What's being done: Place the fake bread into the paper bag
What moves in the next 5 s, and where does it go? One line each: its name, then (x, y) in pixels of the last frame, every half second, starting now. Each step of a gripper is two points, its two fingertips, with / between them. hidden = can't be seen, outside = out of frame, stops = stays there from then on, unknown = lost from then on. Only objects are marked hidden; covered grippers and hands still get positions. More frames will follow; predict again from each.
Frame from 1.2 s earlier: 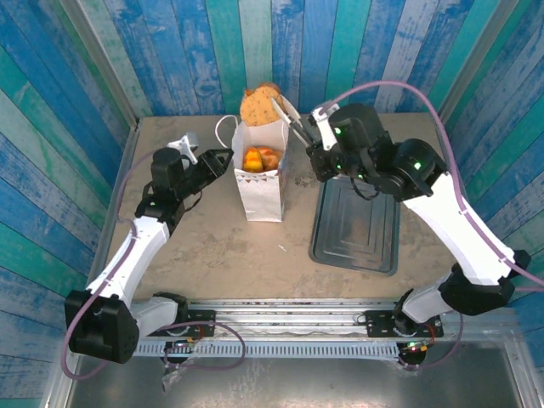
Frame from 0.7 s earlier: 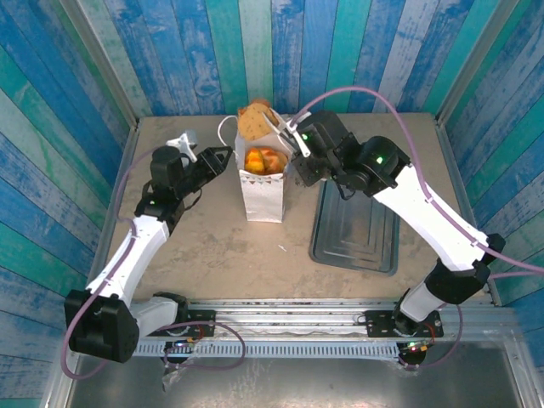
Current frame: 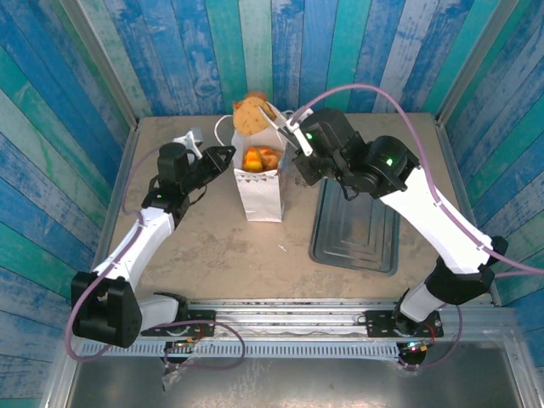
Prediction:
fake bread slice: (252, 114) (251, 129) (264, 139) (269, 162) stops
white-tipped metal tongs: (285, 133) (285, 145) (294, 155) (293, 155) (298, 133) (354, 137) (351, 169) (348, 204) (340, 204) stops
gray metal tray: (355, 221) (355, 221) (355, 221) (355, 221) (355, 221) (355, 221) (355, 219) (355, 217) (349, 204) (349, 198) (349, 199)
robot's left gripper: (230, 152)/(234, 149) (230, 151)/(233, 149) (230, 152)/(232, 150) (233, 152)/(236, 150) (228, 153)/(236, 147) (201, 151)/(218, 143) (180, 164)/(203, 151) (178, 166)/(201, 153) (179, 167)/(202, 155) (179, 167)/(202, 155) (175, 166)/(198, 153)
robot's right gripper: (299, 153)/(306, 147) (297, 169)/(304, 164) (306, 173)/(313, 168) (303, 171)/(314, 163) (307, 157)/(317, 150) (357, 166)/(369, 162) (370, 211)/(380, 211) (343, 220)/(352, 220) (334, 211)/(342, 211) (330, 216)/(344, 216) (338, 203)/(366, 203)

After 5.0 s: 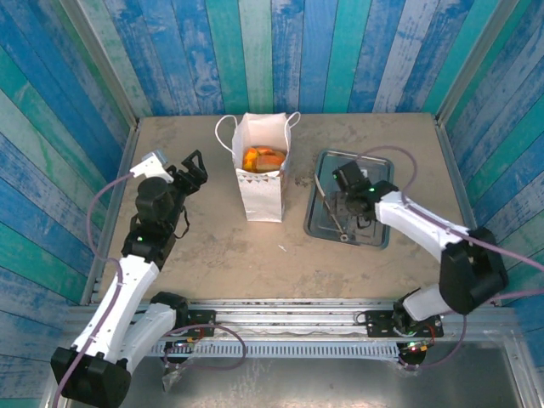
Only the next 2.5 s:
robot's left gripper: (175, 166)/(198, 153) (143, 173)/(169, 155) (141, 195)/(166, 178) (152, 193)/(181, 183) (171, 184)/(199, 183) (170, 181)/(198, 179)
robot's right gripper: (338, 204)/(365, 204) (392, 170)/(426, 179) (390, 195)/(421, 202) (372, 188)/(402, 188) (371, 182)/(401, 181) (371, 182)/(401, 181)

